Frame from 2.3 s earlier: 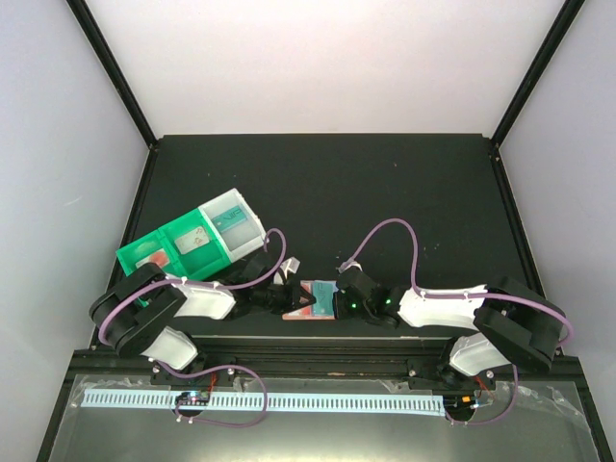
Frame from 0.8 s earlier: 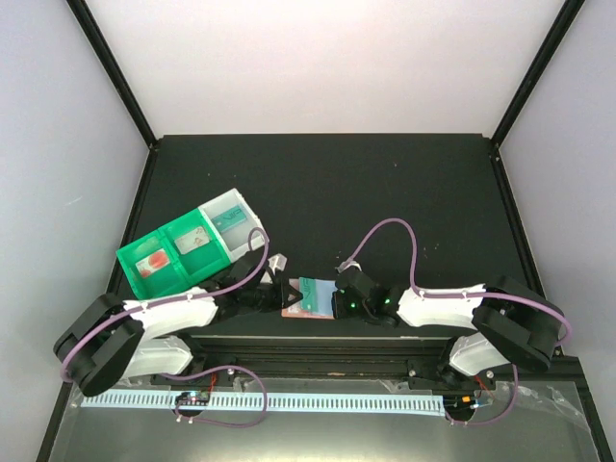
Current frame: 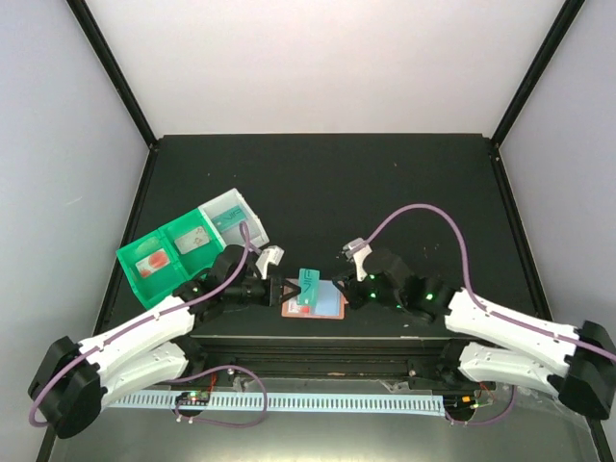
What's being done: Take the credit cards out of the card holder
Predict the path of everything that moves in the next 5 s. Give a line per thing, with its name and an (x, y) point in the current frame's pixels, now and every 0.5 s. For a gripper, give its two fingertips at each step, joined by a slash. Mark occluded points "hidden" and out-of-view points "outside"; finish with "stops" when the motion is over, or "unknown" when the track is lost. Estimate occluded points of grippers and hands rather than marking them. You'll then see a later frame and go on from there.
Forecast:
teal VIP card: (308, 287) (320, 302) (321, 304) (319, 302) (314, 264) (315, 240) (312, 237) (311, 237) (308, 240) (291, 230) (245, 222)
robot's left gripper: (299, 290)/(299, 290) (307, 302)/(308, 303) (309, 304)/(309, 304) (304, 291)/(308, 298) (289, 271)/(297, 275) (294, 265)/(298, 263) (300, 257)/(301, 256) (300, 256)/(300, 256) (297, 257)/(297, 257) (284, 250)/(284, 250) (246, 236)/(247, 235)
robot's right gripper: (334, 281)/(340, 277) (329, 291)/(339, 278) (327, 290)/(329, 286) (326, 287)/(326, 287) (328, 251)/(328, 251) (333, 231)/(333, 231) (331, 229)/(331, 229) (330, 232)/(330, 232) (332, 235)/(337, 240) (336, 248)/(352, 252) (349, 254)/(368, 254)

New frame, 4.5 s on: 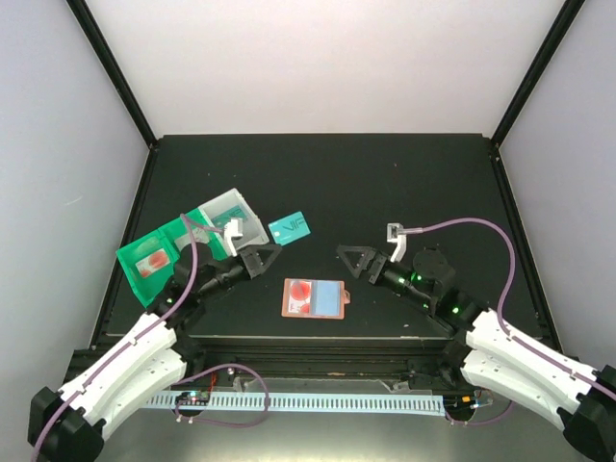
teal VIP card: (289, 228) (242, 221) (224, 214) (229, 217) stops
robot's left gripper: (279, 247)/(279, 246) (241, 235)/(242, 234) (224, 222)/(224, 222) (224, 226)/(225, 226) (225, 222)/(226, 222) (226, 220)/(228, 218) (223, 218)/(227, 214) (218, 216)/(225, 211) (211, 215)/(224, 205) (209, 214)/(233, 201) (245, 251)/(264, 247)
robot's right gripper: (338, 249)/(355, 253) (349, 255)/(370, 255) (351, 257)/(374, 257) (352, 254)/(376, 254) (352, 253)/(377, 254) (351, 252)/(377, 253) (351, 251)/(378, 251) (351, 251)/(378, 251) (352, 252)/(379, 251) (350, 258)/(376, 258) (347, 269)/(355, 269)

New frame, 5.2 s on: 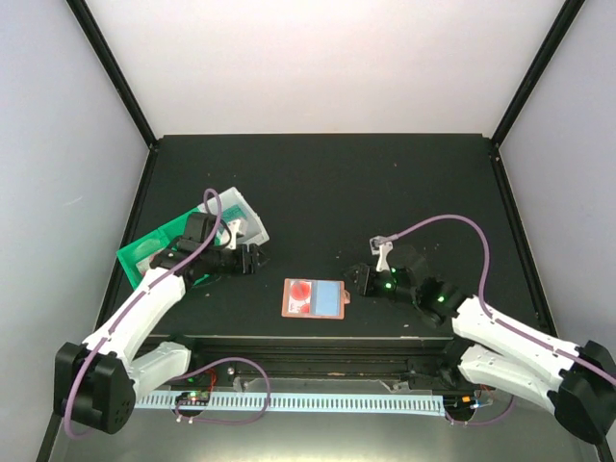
robot's left gripper: (255, 263)/(272, 260) (277, 289)/(287, 286) (285, 298)/(290, 297) stops
robot's right gripper: (341, 274)/(349, 274) (323, 286)/(331, 286) (309, 290)/(317, 291) (308, 294)/(316, 294) (305, 293)/(312, 293) (307, 292)/(311, 292) (312, 293)/(313, 293) (309, 292)/(314, 293) (310, 292)/(313, 293) (316, 292)/(316, 292) (323, 291)/(323, 291)

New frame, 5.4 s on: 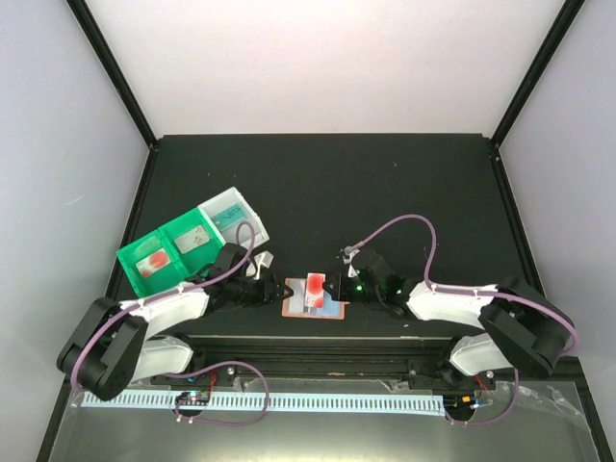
white card with red circles: (315, 290) (316, 280) (313, 266) (309, 261) (308, 265) (311, 277) (310, 297) (310, 301) (309, 296) (298, 263) (296, 255)
robot's left gripper: (280, 296)/(293, 293) (282, 282)/(295, 277) (288, 273)/(293, 267) (292, 271)/(293, 268) (292, 269)/(292, 269) (295, 279)/(295, 279) (293, 299)/(293, 299) (292, 302)/(292, 302) (288, 290)/(291, 294) (278, 274)/(282, 276) (280, 269)/(281, 268)
robot's right gripper: (324, 285)/(324, 285) (325, 276)/(325, 276) (326, 263)/(326, 263) (321, 259)/(321, 259) (320, 262)/(321, 263) (335, 260)/(340, 257) (322, 283)/(329, 277) (318, 289)/(319, 287) (318, 284)/(318, 284) (312, 253)/(312, 253) (310, 246)/(310, 246)

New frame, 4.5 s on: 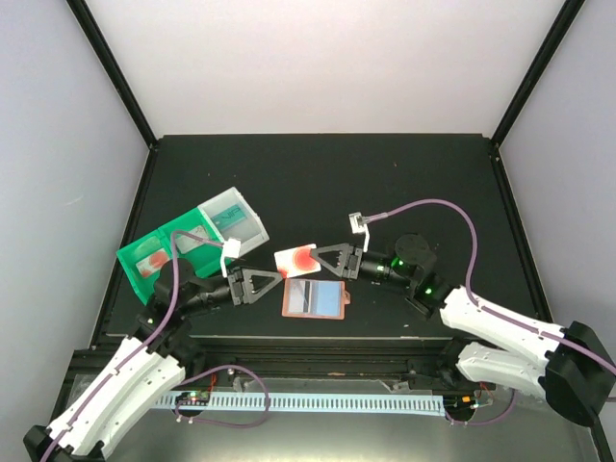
white card with red circles: (297, 261) (296, 254) (296, 253) (267, 233) (214, 224) (166, 231) (146, 245) (145, 253) (149, 258) stops
robot's left gripper: (277, 274)/(281, 276) (280, 268)/(281, 268) (281, 267)/(281, 267) (263, 249)/(263, 249) (212, 235)/(212, 234) (162, 239)/(163, 238) (145, 250)/(145, 249) (148, 253)/(148, 252) (154, 259)/(155, 257) (157, 254)/(158, 253) (149, 254)/(153, 251)
robot's right gripper: (311, 252)/(311, 252) (310, 246)/(310, 246) (310, 245)/(311, 246) (322, 251)/(333, 251) (334, 257)/(348, 253) (336, 263)/(351, 259) (334, 266)/(351, 261) (334, 264)/(351, 257) (334, 262)/(353, 252) (337, 250)/(357, 235) (343, 249)/(363, 233)

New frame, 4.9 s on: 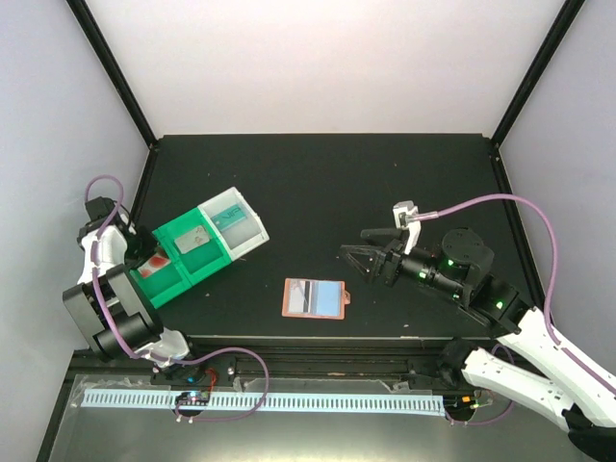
robot's left gripper: (150, 255)/(153, 253) (144, 254)/(149, 249) (141, 253)/(157, 239) (161, 236)/(190, 216) (215, 234)/(240, 225) (264, 267)/(285, 263) (267, 290)/(288, 284) stops
robot's right gripper: (342, 249)/(362, 233) (348, 249)/(368, 234) (347, 249)/(369, 236) (346, 261)/(373, 254) (342, 267)/(362, 265) (336, 276)/(347, 276) (318, 289)/(331, 288) (298, 286)/(308, 284) (299, 289)/(307, 287) stops

